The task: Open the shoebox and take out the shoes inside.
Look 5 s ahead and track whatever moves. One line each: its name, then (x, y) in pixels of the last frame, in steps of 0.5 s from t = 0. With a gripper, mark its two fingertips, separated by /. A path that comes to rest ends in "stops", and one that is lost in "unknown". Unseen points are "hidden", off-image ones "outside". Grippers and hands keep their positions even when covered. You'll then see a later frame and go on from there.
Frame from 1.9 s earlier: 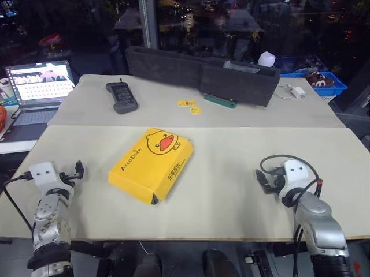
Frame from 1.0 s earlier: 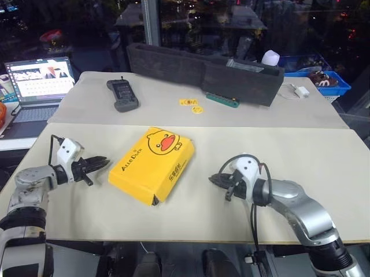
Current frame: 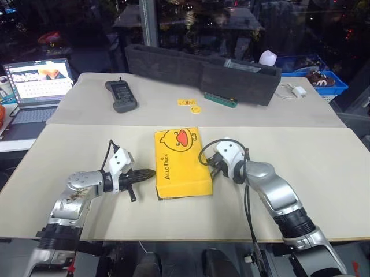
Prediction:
yellow-lidded shoebox: (183, 163) (183, 163) (183, 163) (161, 160) (154, 162) stops
left gripper: (156, 171)/(156, 173) (143, 179)/(143, 181) (143, 196)/(143, 197) (146, 198)/(146, 199) (141, 210)/(141, 212) (129, 197)/(129, 199) (127, 186)/(127, 187) (127, 178)/(127, 180) (132, 185)/(132, 187) (133, 183)/(133, 184) (133, 181)/(133, 183)
right gripper: (206, 162)/(207, 160) (218, 173)/(219, 171) (206, 168)/(206, 167) (184, 105)/(184, 103) (184, 102)/(184, 101) (197, 129)/(197, 127) (182, 142)/(182, 127) (174, 161)/(168, 133) (183, 155)/(168, 136) (186, 161)/(169, 151) (188, 161)/(172, 153)

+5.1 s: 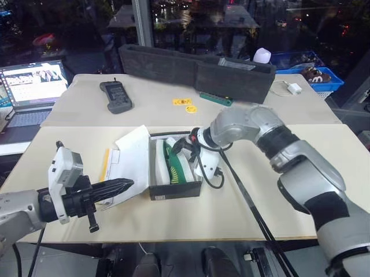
yellow-lidded shoebox: (155, 165) (155, 165) (147, 167) (148, 166) stops
green shoe with white sole: (180, 162) (177, 163) (166, 162) (166, 146) (177, 106) (260, 122) (261, 136) (261, 140) stops
green shoe with white sole: (165, 163) (165, 163) (150, 164) (153, 163) (159, 162) stops
left gripper: (134, 181)/(134, 183) (135, 181)/(135, 183) (136, 179)/(136, 181) (138, 179)/(138, 181) (138, 178)/(138, 180) (143, 168)/(143, 170) (146, 170)/(146, 172) (144, 171)/(144, 173) (139, 171)/(139, 173) stops
right gripper: (188, 161)/(172, 154) (186, 163)/(176, 159) (176, 160)/(171, 158) (175, 146)/(172, 142) (188, 114)/(185, 106) (263, 129)/(261, 125) (262, 141)/(260, 137) (227, 147)/(231, 134) (171, 150)/(180, 124) (154, 165)/(136, 148) (165, 157)/(147, 147)

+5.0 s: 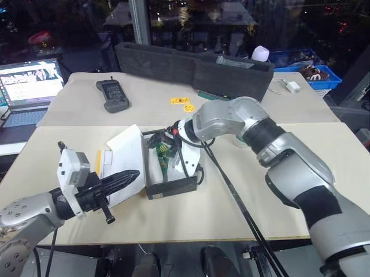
yellow-lidded shoebox: (150, 164) (150, 164) (148, 161) (140, 150) (143, 155) stops
green shoe with white sole: (159, 162) (158, 161) (153, 159) (147, 148) (147, 152) (151, 91) (224, 99) (257, 148) (261, 156) stops
left gripper: (140, 171)/(140, 173) (140, 170)/(140, 172) (142, 169)/(142, 171) (143, 170)/(143, 171) (143, 168)/(143, 170) (147, 170)/(147, 172) (149, 171)/(149, 173) (150, 173)/(150, 175) (152, 172)/(152, 174) (144, 166)/(144, 167) (105, 138)/(107, 139)
right gripper: (165, 157)/(147, 147) (162, 169)/(146, 164) (156, 166)/(143, 162) (154, 154)/(141, 147) (148, 152)/(138, 148) (162, 83)/(159, 70) (237, 95)/(239, 88) (271, 149)/(276, 145) (275, 156)/(282, 154) (293, 159)/(301, 155) (281, 150)/(298, 146)

